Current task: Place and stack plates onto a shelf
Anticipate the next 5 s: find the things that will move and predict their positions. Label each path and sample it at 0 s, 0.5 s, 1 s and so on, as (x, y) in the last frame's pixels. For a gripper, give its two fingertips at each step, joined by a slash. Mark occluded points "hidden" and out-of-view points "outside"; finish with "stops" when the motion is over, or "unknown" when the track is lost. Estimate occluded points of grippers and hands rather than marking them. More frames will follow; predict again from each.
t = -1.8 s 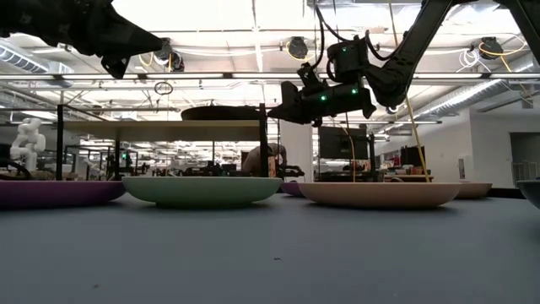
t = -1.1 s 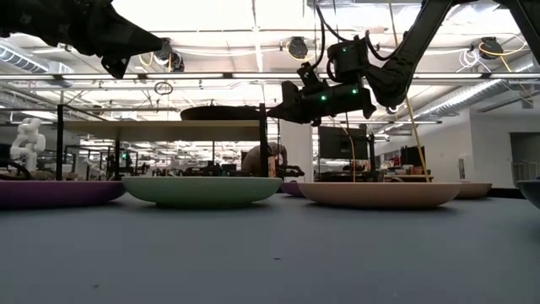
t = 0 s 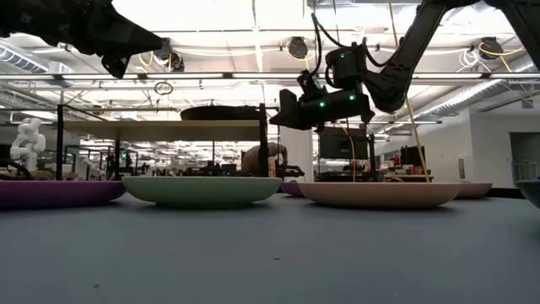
purple plate: (49, 193) (49, 193) (49, 193) (49, 193) (49, 193) (47, 193) (46, 193) (46, 193) (48, 192) (63, 158) (95, 97)
robot's left gripper: (160, 42)/(160, 42) (159, 45)/(159, 45) (154, 65)/(154, 65) (115, 104)/(115, 104) (51, 156)/(36, 142) (69, 178)/(59, 176) (79, 161)/(74, 158) (69, 172)/(66, 171) (51, 200)/(49, 203) (52, 152)/(51, 152) (96, 85)/(96, 85)
robot's right gripper: (270, 122)/(270, 122) (263, 126)/(263, 126) (285, 108)/(285, 108) (335, 61)/(335, 61) (351, 46)/(351, 46) (352, 52)/(352, 52) stops

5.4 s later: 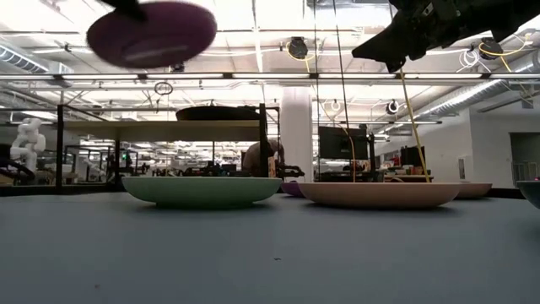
purple plate: (152, 35) (148, 49) (144, 64) (133, 98) (127, 105) (122, 111) (122, 113) (122, 113) (125, 113) (129, 113) (133, 113)
robot's left gripper: (147, 22)/(146, 22) (160, 12)/(160, 12) (162, 48)/(162, 48) (155, 85)/(155, 85) (149, 95)/(149, 95) (153, 104)/(154, 105) (155, 99)/(157, 99) (149, 107)/(155, 106) (148, 116)/(157, 117) (159, 113)/(160, 114) (164, 111)/(164, 111)

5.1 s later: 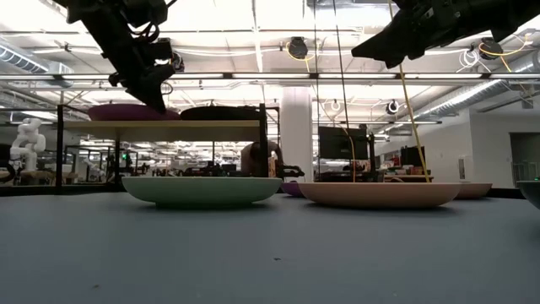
robot's left gripper: (163, 111)/(164, 111) (162, 111)/(165, 112) (160, 86)/(170, 83) (174, 55)/(180, 46) (170, 43)/(175, 33) (167, 39)/(172, 30) (164, 45)/(169, 37) (165, 56)/(170, 47) stops
robot's right gripper: (352, 52)/(352, 52) (352, 52)/(352, 52) (351, 64)/(351, 64) (326, 81)/(326, 81) (275, 113)/(275, 113) (267, 118)/(267, 118) (280, 114)/(280, 114) (327, 103)/(327, 103) (371, 141)/(370, 142) (442, 137)/(422, 146) (458, 191)/(435, 188)

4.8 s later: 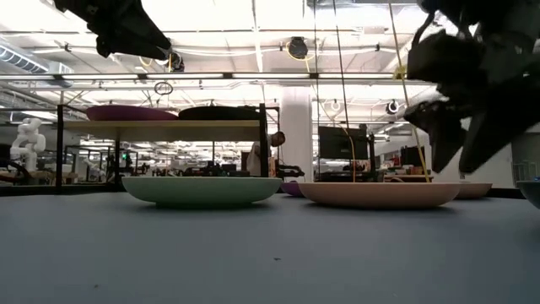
peach plate: (380, 194) (389, 194) (391, 182) (362, 126) (334, 70) (291, 33) (246, 15) (229, 21) (223, 45) (223, 73) (222, 96)
robot's left gripper: (165, 57)/(169, 46) (170, 69)/(173, 60) (167, 98)/(162, 93) (144, 117)/(125, 116) (140, 124)/(121, 123) (147, 114)/(131, 113) stops
robot's right gripper: (461, 170)/(436, 172) (456, 198)/(443, 196) (451, 194)/(450, 194) (434, 139)/(433, 139) (374, 54)/(374, 55) (293, 17)/(293, 17) (242, 4)/(242, 4) (223, 9)/(223, 9) (219, 43)/(219, 43) (220, 86)/(220, 86) (228, 99)/(228, 99)

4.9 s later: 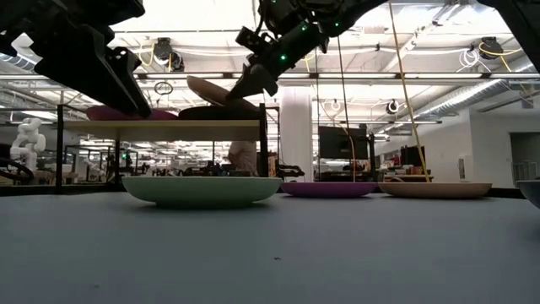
peach plate: (224, 95) (218, 103) (219, 109) (219, 109) (219, 109) (219, 109) (219, 109) (219, 109) (219, 109) hidden hidden
green plate: (202, 191) (202, 191) (202, 191) (202, 191) (202, 191) (202, 191) (203, 190) (203, 184) (197, 180) (198, 154) (200, 127)
robot's left gripper: (148, 114)/(133, 112) (148, 114)/(133, 112) (148, 114)/(133, 111) (148, 113)/(134, 109) (143, 114)/(122, 112) (152, 140)/(135, 143) (157, 171)/(142, 179) (152, 198)/(138, 207) (152, 198)/(150, 199) (156, 164)/(155, 165) (163, 119)/(161, 119)
robot's right gripper: (227, 99)/(227, 99) (228, 100)/(228, 99) (227, 100)/(227, 98) (244, 62)/(245, 62) (311, 68)/(310, 70) (353, 75)/(350, 79) (363, 78)/(359, 82) stops

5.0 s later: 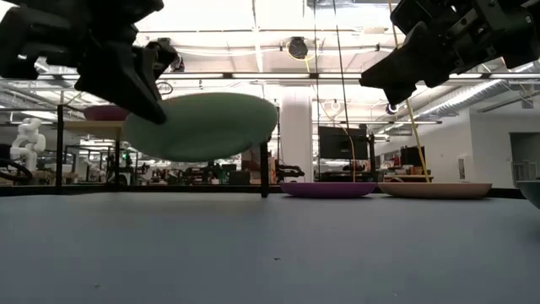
green plate: (200, 127) (207, 95) (219, 42) (196, 54) (173, 66) (150, 78) (137, 91) (127, 101) (131, 102) (130, 108) (130, 108)
robot's left gripper: (163, 119)/(161, 119) (170, 87)/(169, 88) (192, 31)/(191, 31) (196, 30)/(195, 30) (181, 59)/(181, 59) (161, 68)/(161, 68) (146, 82)/(147, 82) (137, 100)/(137, 100) (145, 97)/(146, 97) (147, 95)/(149, 96) (155, 87)/(158, 86)

